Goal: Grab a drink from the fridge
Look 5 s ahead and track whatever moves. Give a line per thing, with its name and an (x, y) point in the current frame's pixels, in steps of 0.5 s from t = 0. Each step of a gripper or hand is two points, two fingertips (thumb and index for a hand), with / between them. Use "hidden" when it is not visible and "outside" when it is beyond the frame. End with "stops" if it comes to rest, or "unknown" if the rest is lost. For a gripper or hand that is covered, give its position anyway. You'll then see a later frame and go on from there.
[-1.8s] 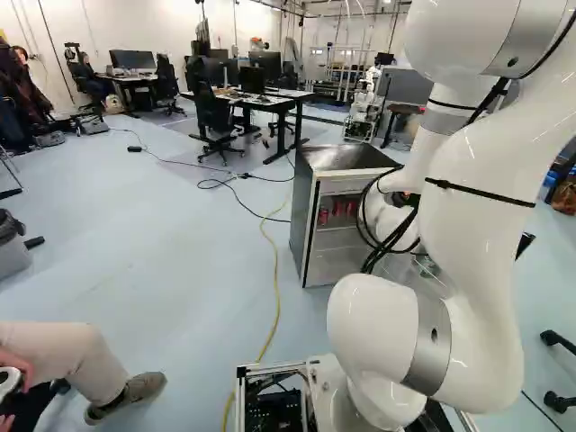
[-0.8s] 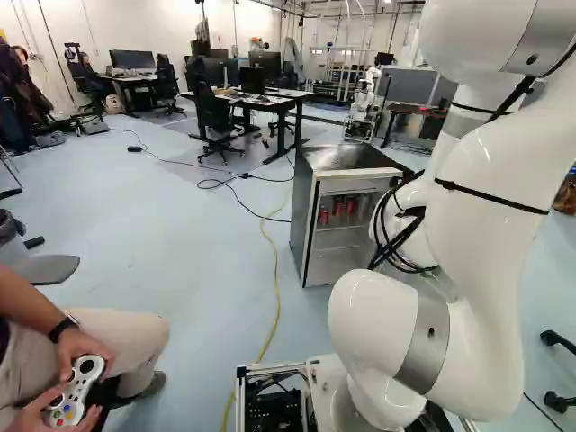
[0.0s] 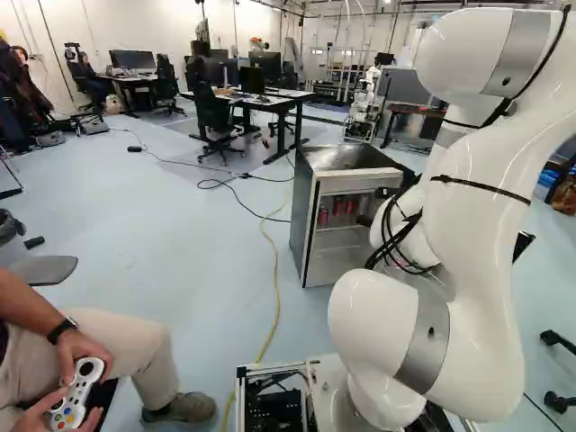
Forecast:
hand on the left: (66, 391)/(101, 409) (70, 390)/(101, 408) (73, 391)/(102, 407) (75, 393)/(103, 406) (77, 394)/(105, 406) stops
hand on the right: (68, 382)/(104, 379) (74, 382)/(105, 381) (79, 382)/(108, 382) (82, 382)/(111, 382) (85, 382)/(114, 382) (86, 382)/(113, 382) (87, 381)/(113, 382) (87, 378)/(113, 382) (88, 371)/(112, 381) stops
robot's right gripper: (361, 217)/(395, 222) (353, 224)/(386, 228) (345, 229)/(376, 231) (338, 233)/(367, 234) (335, 234)/(363, 234) (335, 231)/(362, 230) (335, 227)/(362, 226) (334, 224)/(360, 222) (333, 225)/(359, 223) (332, 225)/(357, 224) (333, 225)/(352, 224)

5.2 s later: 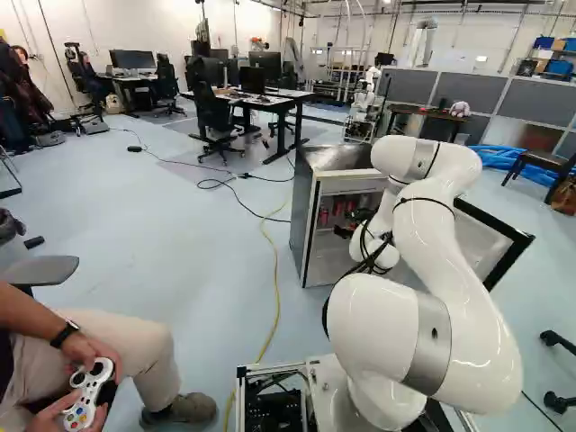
hand on the right: (90, 369)/(117, 382) (85, 382)/(115, 382) (92, 376)/(114, 382) (100, 370)/(112, 382) (100, 371)/(112, 382) (94, 375)/(113, 382) (87, 381)/(113, 382) (88, 380)/(113, 382) (89, 379)/(113, 382) (87, 381)/(113, 382) (85, 384)/(113, 382)
robot's right gripper: (333, 226)/(350, 225) (336, 224)/(346, 224) (338, 220)/(343, 220) (338, 219)/(342, 219) (335, 220)/(346, 219) (334, 220)/(347, 219) (334, 220)/(348, 219) (335, 219)/(350, 218) (333, 217)/(347, 216) (329, 214)/(344, 213) (329, 211)/(343, 209)

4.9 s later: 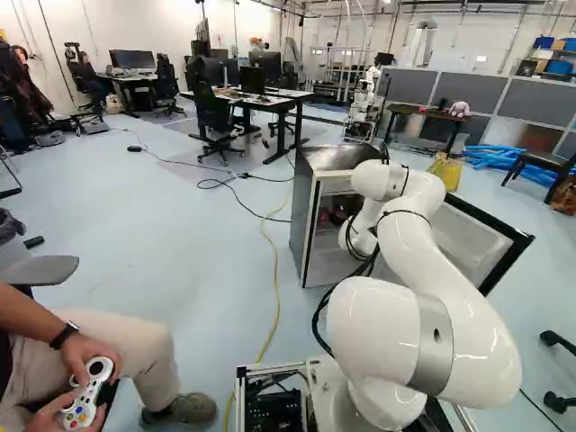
red soda can: (337, 207) (337, 207) (337, 207) hidden hidden hidden (339, 212) (340, 215) (343, 216) (346, 216) (350, 215)
hand on the left: (73, 396)/(105, 405) (74, 395)/(106, 406) (76, 398)/(107, 406) (76, 406)/(108, 405) (72, 411)/(108, 405) (73, 409)/(107, 406) (73, 408)/(104, 405) (73, 408)/(104, 405) (74, 407)/(102, 405) (75, 405)/(101, 405) (77, 403)/(101, 404)
hand on the right: (85, 384)/(113, 382) (86, 382)/(113, 382) (86, 381)/(113, 382) (85, 381)/(113, 382) (80, 383)/(113, 381) (76, 384)/(113, 381) stops
robot's right gripper: (329, 212)/(343, 210) (330, 209)/(344, 207) (330, 207)/(344, 205) (329, 206)/(343, 204) (332, 206)/(340, 204) (332, 207)/(340, 206) (333, 211)/(340, 210) (334, 214)/(342, 214) (337, 215)/(345, 215) (341, 214)/(349, 214) (345, 214)/(353, 214)

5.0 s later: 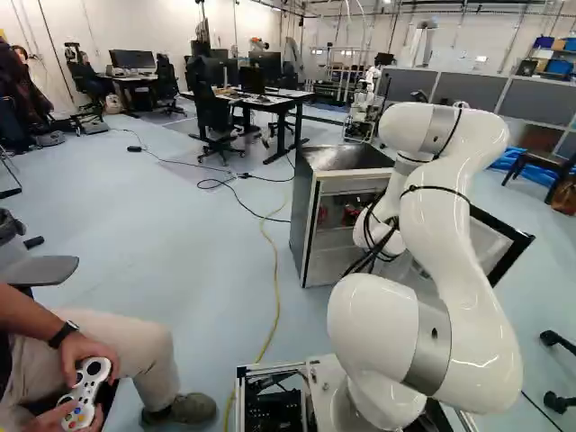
red soda can: (350, 215) (354, 215) (356, 215) (360, 214) (362, 210) (364, 205) (365, 201) (366, 199) (367, 194) (367, 188) (367, 182)
hand on the right: (72, 384)/(112, 382) (72, 384)/(112, 382) (74, 383)/(112, 382) (76, 382)/(112, 381) (79, 382)/(112, 381) (81, 382)/(112, 381) (83, 382)/(112, 381) stops
robot's right gripper: (345, 214)/(353, 214) (349, 214)/(358, 214) (352, 214)/(362, 215) (354, 213)/(365, 214) (356, 206)/(367, 206) (358, 202)/(369, 202) (359, 199)/(370, 199) (360, 196)/(371, 195) (360, 191)/(372, 190) (361, 185)/(372, 184) (361, 179)/(372, 177)

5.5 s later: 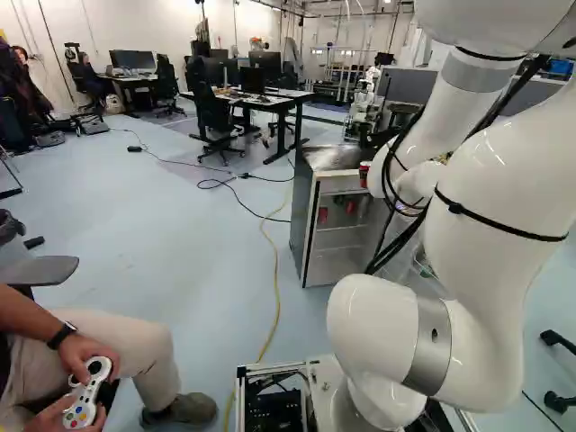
red soda can: (367, 175) (367, 168) (365, 161) (361, 159) (358, 157) (356, 155) hidden hidden hidden hidden hidden
robot's right gripper: (361, 172)/(373, 171) (361, 166)/(373, 163) (360, 159)/(370, 156) (355, 156)/(366, 154) (353, 153)/(363, 151) (352, 150)/(362, 149) (351, 148)/(361, 148) (349, 147)/(360, 148) (348, 152)/(358, 153) stops

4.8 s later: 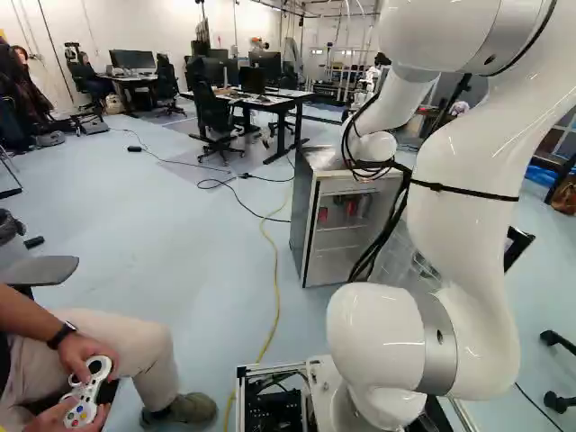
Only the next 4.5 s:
hand on the left: (77, 400)/(110, 405) (76, 403)/(110, 405) (77, 415)/(111, 405) (79, 414)/(111, 404) (71, 407)/(104, 399) (47, 391)/(88, 387) (36, 383)/(80, 380) (33, 382)/(77, 377) (29, 380)/(74, 375) (27, 381)/(72, 375)
hand on the right: (86, 380)/(111, 378) (86, 380)/(112, 379) (85, 380)/(112, 379) (85, 379)/(118, 373) (73, 376)/(111, 367) (43, 370)/(86, 363) (29, 369)/(74, 360) (25, 371)/(70, 358) (21, 374)/(66, 355) (19, 376)/(64, 355)
robot's right gripper: (346, 152)/(356, 152) (345, 152)/(355, 153) (344, 152)/(354, 153) (343, 152)/(356, 153) (335, 152)/(366, 153) (335, 152)/(366, 153) (337, 154)/(369, 155) (348, 157)/(381, 159) (362, 159)/(396, 163) (375, 162)/(411, 167)

